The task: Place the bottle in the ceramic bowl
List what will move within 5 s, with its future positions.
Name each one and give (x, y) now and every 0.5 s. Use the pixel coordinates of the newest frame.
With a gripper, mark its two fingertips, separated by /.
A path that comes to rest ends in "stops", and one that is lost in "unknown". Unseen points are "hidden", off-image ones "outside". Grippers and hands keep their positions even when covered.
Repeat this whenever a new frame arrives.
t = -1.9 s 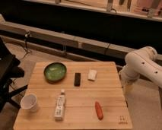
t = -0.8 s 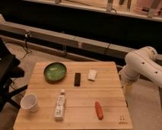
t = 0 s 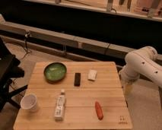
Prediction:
robot's right gripper: (126, 94)/(121, 76) (123, 94)/(119, 76) (120, 94)/(116, 76) (117, 94)/(114, 76) (114, 94)/(109, 76) (110, 94)/(102, 76) (106, 94)/(94, 78) (101, 94)/(85, 81) (98, 94)/(81, 83) (93, 95)/(75, 86) (89, 96)/(70, 89)

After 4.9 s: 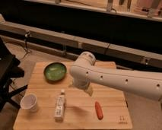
robot's right gripper: (90, 96)/(71, 89) (87, 97)/(68, 91) (83, 97)/(64, 94) (81, 99)/(61, 96) (78, 100)/(59, 99) (75, 102)/(56, 101) (72, 102)/(53, 103) (71, 105)/(53, 105) (71, 106)/(53, 107) (72, 108)/(54, 109) (72, 109)/(54, 110)

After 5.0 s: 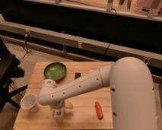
white-labeled plastic bottle: (59, 106) (59, 106) (60, 106) (62, 105) (64, 105) (66, 103) (67, 100) (66, 93) (66, 87) (65, 82) (65, 79)
robot's right gripper: (72, 109)/(54, 110) (72, 110)/(54, 111) (72, 110)/(54, 112) (73, 111)/(55, 112) (71, 112)/(59, 113) (68, 110)/(64, 111) (69, 106)/(67, 106) (69, 99)/(67, 99) (68, 95)/(66, 95) (68, 90)/(65, 90) (67, 88)/(64, 88)

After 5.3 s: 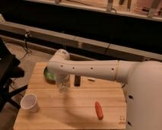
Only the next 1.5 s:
white-labeled plastic bottle: (64, 78) (63, 76) (62, 74) (61, 73)
robot's right gripper: (66, 87)/(64, 87) (65, 85)/(63, 85) (63, 83)/(61, 83) (62, 82)/(60, 82)

